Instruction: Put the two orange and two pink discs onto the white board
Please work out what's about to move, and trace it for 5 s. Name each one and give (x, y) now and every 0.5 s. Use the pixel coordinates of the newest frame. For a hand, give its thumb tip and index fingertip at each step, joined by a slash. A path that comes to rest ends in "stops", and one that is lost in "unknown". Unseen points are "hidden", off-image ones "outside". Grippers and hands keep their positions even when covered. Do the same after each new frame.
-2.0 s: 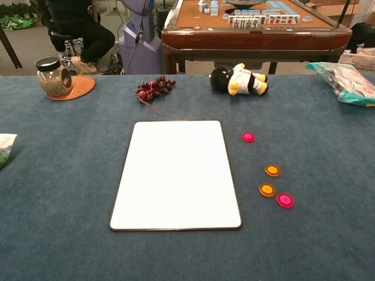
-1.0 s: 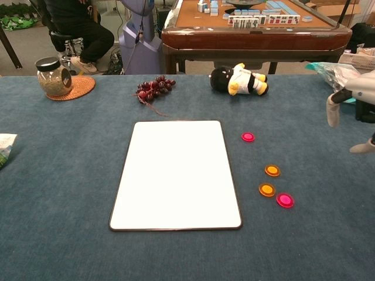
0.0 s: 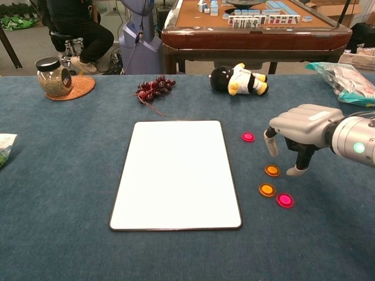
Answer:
orange disc: (272, 170) (272, 170) (271, 170) (265, 167) (236, 161) (202, 178) (200, 194) stops
five-fingered robot hand: (288, 173)/(275, 155) (281, 178)/(268, 160) (276, 178)/(264, 162) (268, 176)/(259, 162) (239, 170)/(230, 155) (207, 187)/(195, 170) (214, 198)/(191, 173) (235, 187)/(206, 154) (270, 188)/(245, 159) (277, 196)/(254, 170) (264, 198)/(239, 169)

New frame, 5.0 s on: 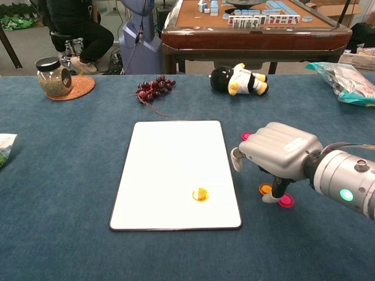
orange disc: (267, 190) (267, 188) (266, 184) (266, 181) (266, 181) (266, 181) (266, 181) (266, 181) (266, 181) (263, 178) (228, 180)
five-fingered robot hand: (264, 198)/(239, 169) (261, 197)/(229, 160) (267, 192)/(235, 155) (275, 185)/(244, 149) (281, 188)/(258, 162) (278, 191)/(259, 169) (275, 190)/(258, 169) (272, 191)/(257, 170) (271, 190)/(259, 173) (267, 187)/(257, 171) (233, 190)/(222, 173)

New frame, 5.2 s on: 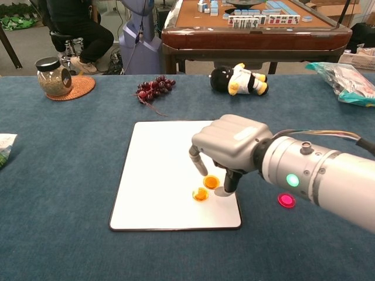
orange disc: (212, 182) (182, 191) (172, 196) stops
pink disc: (287, 200) hidden hidden (287, 200) (287, 200) (287, 200) (287, 200) (288, 202) (288, 202) (276, 184) (242, 151)
five-fingered robot hand: (216, 191)/(205, 174) (186, 199)/(174, 180) (183, 192)/(166, 170) (219, 178)/(199, 156) (280, 179)/(260, 159) (308, 201)/(283, 175) (307, 208)/(284, 185) (302, 210)/(283, 191) (296, 211)/(281, 193) (281, 193)/(269, 176) (246, 160)/(237, 144)

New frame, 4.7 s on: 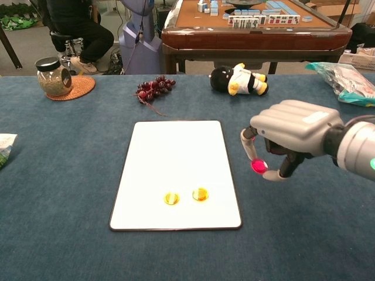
pink disc: (260, 166) (230, 141) (209, 137) (200, 146) stops
five-fingered robot hand: (264, 175)/(254, 159) (233, 150)/(226, 134) (212, 145)/(206, 131) (211, 144)/(196, 120) (223, 136)/(213, 119) (257, 128)/(248, 114) (259, 139)/(250, 123) (257, 141)/(249, 127) (253, 142)/(247, 130) (251, 143)/(245, 130) (250, 144)/(244, 131)

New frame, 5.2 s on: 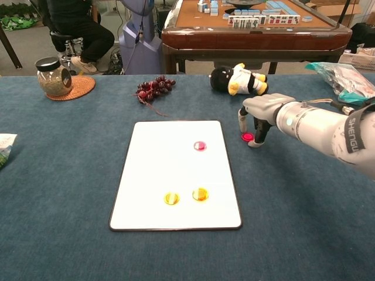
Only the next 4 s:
pink disc: (248, 137) (247, 136) (229, 133) (196, 138) (182, 140) (179, 152) stops
five-fingered robot hand: (250, 144)/(244, 132) (247, 142)/(243, 131) (230, 139)/(226, 129) (196, 145)/(193, 133) (182, 147)/(179, 135) (183, 152)/(172, 127) (213, 139)/(199, 110) (254, 122)/(242, 101) outside

